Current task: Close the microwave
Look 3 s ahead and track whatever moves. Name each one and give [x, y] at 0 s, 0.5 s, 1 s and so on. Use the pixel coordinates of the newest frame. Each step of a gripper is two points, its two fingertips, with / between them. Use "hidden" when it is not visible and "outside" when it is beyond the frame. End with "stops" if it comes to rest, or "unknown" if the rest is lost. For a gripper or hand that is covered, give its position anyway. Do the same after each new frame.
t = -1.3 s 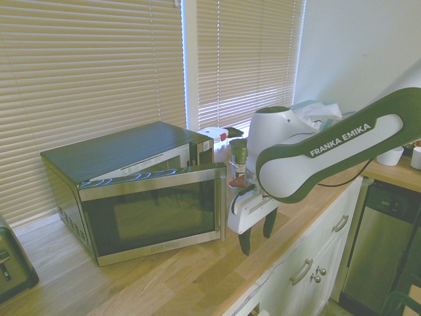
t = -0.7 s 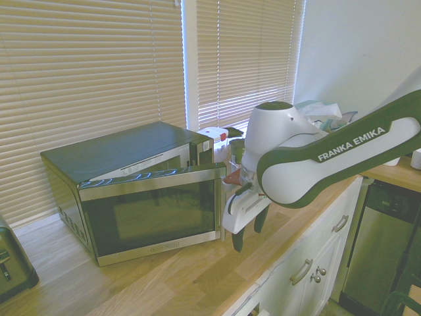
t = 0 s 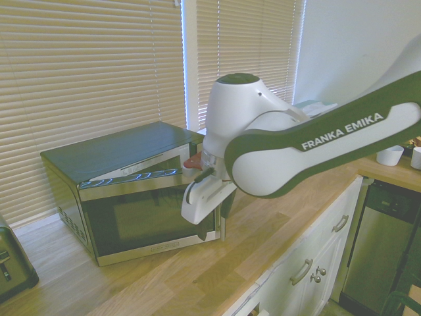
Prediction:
microwave door: [157, 213] [154, 209] [151, 204] [147, 200] stops
robot gripper: [203, 240]/[225, 218] [189, 216]/[210, 198] [173, 196]/[195, 181] [158, 189]/[182, 175] [164, 194]/[188, 180] [198, 216]/[220, 201] [219, 229]/[239, 213]

